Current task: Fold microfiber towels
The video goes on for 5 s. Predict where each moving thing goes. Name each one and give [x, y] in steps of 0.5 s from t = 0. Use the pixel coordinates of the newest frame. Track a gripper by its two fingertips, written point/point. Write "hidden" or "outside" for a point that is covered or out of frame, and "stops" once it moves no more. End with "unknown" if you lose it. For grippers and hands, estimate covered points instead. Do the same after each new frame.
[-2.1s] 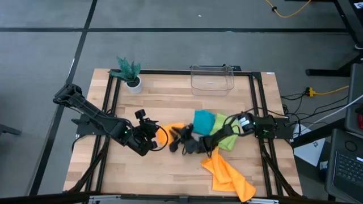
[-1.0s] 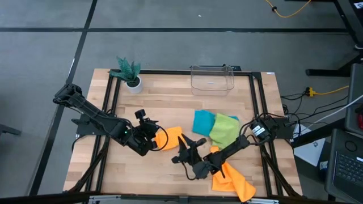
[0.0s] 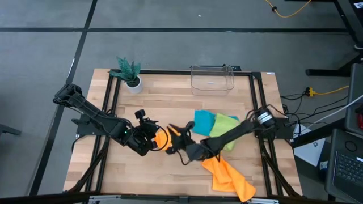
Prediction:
folded orange towel: [170, 138] [169, 138] [169, 138] [169, 138] [169, 139] [169, 139] [169, 139] [168, 139] [167, 139] [178, 121] [192, 99]
robot's left gripper: [159, 122]/[160, 126] [158, 127]/[160, 131] [162, 134]/[162, 138] [163, 130]/[164, 134] [162, 129]/[163, 133] [164, 126]/[165, 129] [165, 129]/[166, 133] [166, 130]/[166, 134] [166, 130]/[166, 133] [158, 115]/[159, 119] [155, 101]/[157, 105]
robot's right gripper: [167, 127]/[169, 124] [185, 141]/[186, 139] [180, 158]/[180, 155] [175, 159]/[174, 149] [173, 149]/[172, 139] [174, 145]/[172, 136] [174, 141]/[172, 131] [173, 142]/[173, 134] [172, 137]/[173, 136] [178, 137]/[178, 136] [206, 100]/[206, 99]

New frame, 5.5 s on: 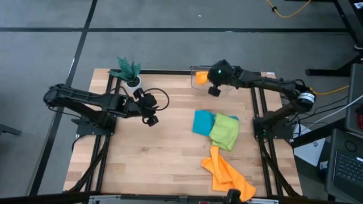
robot's left gripper: [157, 102]/[159, 106] [158, 104]/[160, 108] [158, 104]/[160, 108] [158, 104]/[160, 108] [158, 104]/[160, 108] [166, 111]/[167, 115] [166, 114]/[167, 118] stops
robot's right gripper: [210, 78]/[211, 77] [209, 80]/[210, 79] [210, 84]/[211, 78] [207, 80]/[209, 73] [206, 84]/[209, 78] [212, 112]/[215, 107] [210, 135]/[213, 128] [207, 139]/[210, 134] [208, 142]/[210, 137] [209, 139]/[211, 133] [210, 139]/[212, 133]

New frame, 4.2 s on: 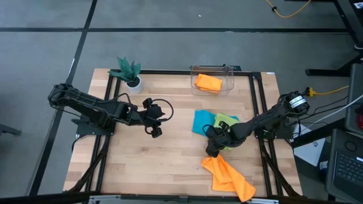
green towel: [225, 132] [225, 132] [225, 132] [225, 131] [221, 130] [208, 135] [192, 144] [186, 145] stops
robot's left gripper: [165, 115]/[167, 119] [165, 115]/[167, 119] [165, 114]/[167, 118] [165, 114]/[167, 118] [165, 114]/[167, 118] [165, 114]/[167, 118] [175, 128]/[175, 132] [183, 130]/[182, 139] [190, 133]/[188, 142] [190, 129]/[190, 138] [180, 136]/[180, 144]
robot's right gripper: [208, 141]/[211, 136] [209, 140]/[211, 134] [210, 139]/[212, 133] [213, 136]/[214, 133] [206, 133]/[206, 133] [190, 131]/[190, 131] [188, 132]/[188, 132] [188, 135]/[188, 135] [188, 129]/[188, 129] stops

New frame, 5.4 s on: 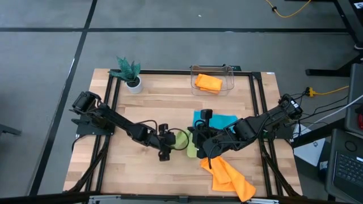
green towel: [187, 143] [186, 142] [180, 140] [173, 144] [169, 159] [166, 151] [165, 132] [165, 136] stops
robot's left gripper: [174, 140]/[175, 147] [173, 142]/[173, 146] [155, 130]/[155, 130] [145, 133]/[145, 133] [134, 154]/[134, 154] [132, 136]/[132, 136] [134, 118]/[134, 118] [142, 131]/[142, 131] [142, 144]/[142, 144] [138, 147]/[139, 152] [144, 142]/[145, 147]
robot's right gripper: [189, 128]/[189, 128] [189, 129]/[189, 129] [190, 129]/[190, 129] [190, 136]/[190, 136] [193, 150]/[193, 150] [184, 129]/[184, 129] [183, 112]/[183, 112] [183, 124]/[183, 124] [188, 138]/[188, 138] [194, 148]/[193, 146] [198, 145]/[198, 143]

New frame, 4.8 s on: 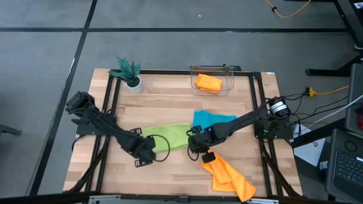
teal towel: [214, 124] [214, 124] [221, 124] [229, 125] [232, 125] stops
robot's left gripper: [142, 145]/[143, 151] [152, 139]/[152, 144] [157, 136]/[157, 141] [166, 140]/[165, 145] [156, 143]/[155, 149] [154, 148]/[153, 153] [154, 148]/[154, 153] [155, 148]/[154, 153] [157, 142]/[156, 147] [151, 141]/[150, 146] [158, 154]/[158, 159]
robot's right gripper: [196, 148]/[195, 146] [194, 138]/[194, 136] [218, 128]/[218, 126] [199, 126]/[199, 123] [185, 128]/[185, 126] [191, 119]/[191, 117] [183, 129]/[183, 127] [186, 123]/[186, 121] [185, 134]/[185, 132] [180, 135]/[181, 133] [173, 129]/[174, 126]

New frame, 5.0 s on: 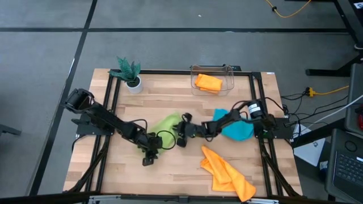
green towel: [162, 134] [160, 136] [159, 138] [160, 138] [162, 139] [165, 140] stops
robot's left gripper: [158, 154]/[158, 159] [170, 154]/[169, 159] [156, 149]/[154, 154] [158, 125]/[158, 131] [158, 126]/[158, 132] [157, 131]/[156, 136] [156, 133]/[155, 139] [156, 133]/[155, 139] [161, 148]/[160, 154] [161, 157]/[161, 163] [161, 171]/[157, 181]
robot's right gripper: [173, 129]/[174, 126] [165, 114]/[165, 112] [161, 124]/[162, 122] [152, 133]/[152, 132] [155, 148]/[155, 147] [159, 134]/[159, 134] [195, 129]/[195, 129] [206, 139]/[206, 138] [192, 152]/[192, 151] [188, 155]/[186, 151] [188, 171]/[183, 162]

